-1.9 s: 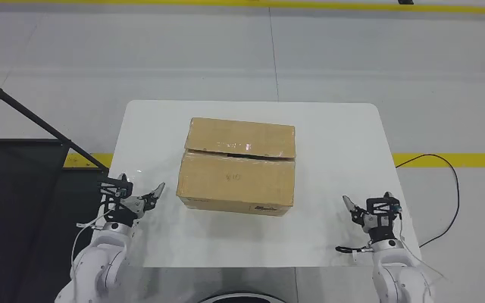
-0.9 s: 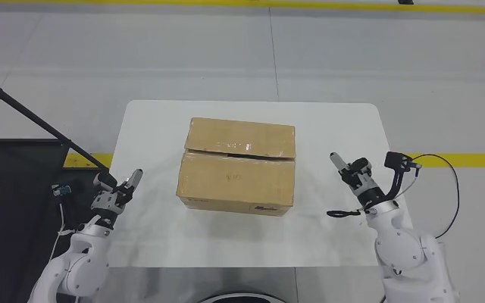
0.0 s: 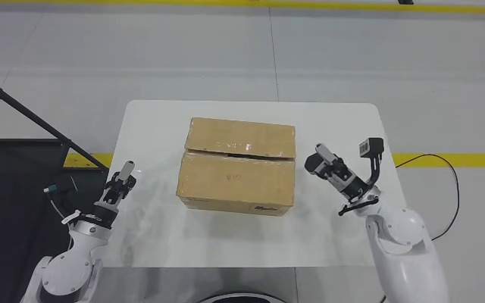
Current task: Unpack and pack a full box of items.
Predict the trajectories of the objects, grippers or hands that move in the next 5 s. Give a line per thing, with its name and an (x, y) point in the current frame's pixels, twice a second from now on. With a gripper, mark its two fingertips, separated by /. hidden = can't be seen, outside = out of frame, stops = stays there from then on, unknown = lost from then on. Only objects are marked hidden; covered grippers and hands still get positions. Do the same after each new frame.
brown cardboard box: (237, 166) (237, 166) (237, 166) (237, 171) (236, 177) stops
robot's left gripper: (125, 175)/(130, 163) (125, 175)/(130, 163) (126, 175)/(131, 162) (131, 168)/(132, 163) (149, 174)/(142, 188) (168, 205)/(167, 240) (174, 216)/(176, 252) (174, 216)/(176, 252) (172, 213)/(175, 248) (175, 217)/(178, 254) (177, 220)/(181, 257)
robot's right gripper: (318, 145)/(308, 158) (306, 148)/(296, 160) (327, 153)/(296, 163) (330, 197)/(292, 193) (293, 244)/(277, 223) (281, 240)/(274, 221) (293, 187)/(286, 186) (295, 180)/(288, 182) (287, 158)/(283, 172) (285, 144)/(282, 161) (288, 124)/(283, 142)

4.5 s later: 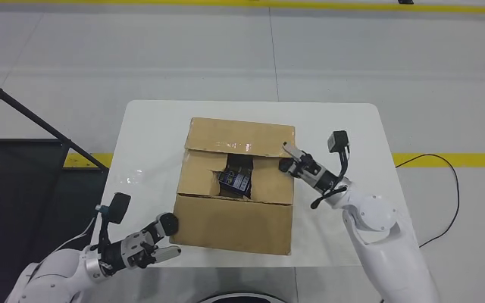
brown cardboard box: (236, 178) (236, 177) (237, 171) (239, 171) (240, 173) (240, 171) stops
robot's left gripper: (175, 217)/(178, 254) (177, 220)/(181, 257) (182, 222)/(187, 261) (184, 223)/(190, 262) (184, 225)/(190, 265) (182, 224)/(187, 264) (159, 207)/(161, 241) (157, 200)/(160, 232) (153, 197)/(154, 228) (158, 200)/(160, 233) (144, 197)/(146, 224)
robot's right gripper: (285, 143)/(282, 160) (288, 122)/(283, 140) (282, 100)/(283, 118) (278, 88)/(284, 108) (272, 85)/(280, 104) (271, 81)/(275, 100) (251, 98)/(247, 116) (237, 114)/(239, 132) (221, 135)/(234, 158) (218, 119)/(223, 143) (196, 109)/(205, 129)

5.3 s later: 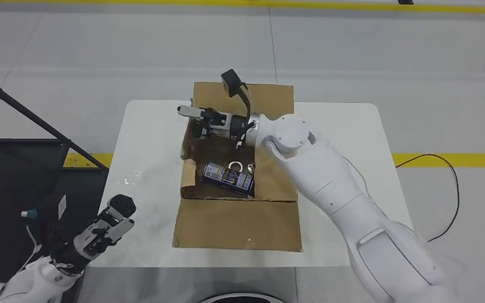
robot's left gripper: (128, 197)/(130, 224) (98, 197)/(98, 225) (82, 199)/(79, 230) (87, 198)/(84, 228) (84, 197)/(80, 228) (87, 196)/(83, 225) (93, 184)/(85, 223) (160, 180)/(154, 216) (212, 178)/(224, 209) (215, 176)/(231, 202) (240, 161)/(261, 168)
robot's right gripper: (179, 108)/(193, 127) (159, 106)/(177, 124) (146, 123)/(168, 139) (139, 131)/(163, 147) (140, 135)/(165, 152) (138, 138)/(163, 153) (153, 122)/(173, 129) (220, 119)/(224, 117) (281, 167)/(277, 152) (282, 166)/(278, 150) (305, 170)/(293, 154)

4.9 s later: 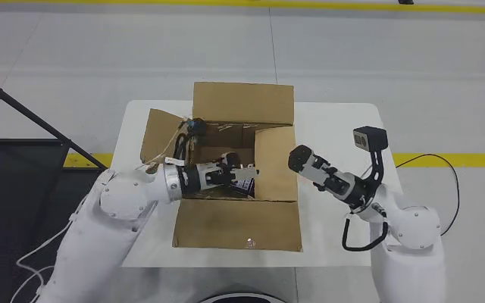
robot's left gripper: (237, 161)/(257, 173) (248, 168)/(270, 168) (245, 175)/(270, 174) (249, 175)/(271, 169) (254, 173)/(273, 166) (258, 164)/(275, 160) (277, 157)/(301, 158) (296, 156)/(329, 158) (311, 162)/(348, 166) (311, 167)/(352, 171) (313, 154)/(353, 157)
robot's right gripper: (302, 170)/(290, 152) (309, 166)/(296, 154) (302, 163)/(290, 151) (302, 163)/(289, 152) (300, 163)/(288, 152) (303, 163)/(290, 151) (328, 169)/(313, 152) (359, 179)/(340, 159) (396, 189)/(376, 171) stops

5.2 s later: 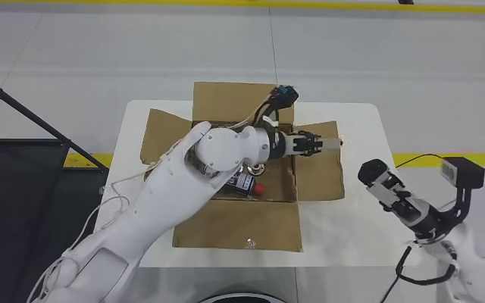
blue spray can with red cap: (233, 180) (233, 180) (233, 180) (233, 180) (232, 180) (230, 180) (229, 180) (232, 173) (238, 161) (250, 148) (288, 127)
robot's left gripper: (303, 141)/(344, 143) (223, 115)/(255, 114) (140, 133)/(153, 125) (129, 139)/(138, 134) (126, 141)/(129, 127) (131, 145)/(132, 132) stops
robot's right gripper: (371, 187)/(364, 164) (295, 167)/(312, 137) (231, 177)/(259, 149) (226, 178)/(255, 150) (215, 186)/(241, 154) (214, 195)/(237, 161) (218, 193)/(233, 170) (218, 180)/(228, 165) (219, 175)/(229, 159) (245, 149)/(260, 133) (268, 136)/(288, 120)

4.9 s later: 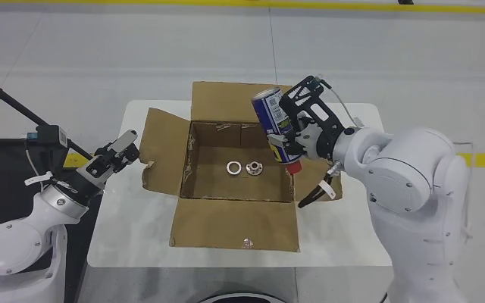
blue spray can with red cap: (278, 130) (330, 119) (346, 144) (363, 168) (361, 171) (359, 174) (357, 176) stops
robot's right gripper: (268, 136)/(288, 120) (317, 119)/(341, 111) (354, 145)/(376, 144) (353, 164)/(373, 164) (349, 169)/(368, 169) (348, 172)/(369, 172) (341, 170)/(378, 170) (340, 169)/(381, 169) (339, 169)/(381, 169) (342, 155)/(387, 153) (311, 125)/(358, 111)

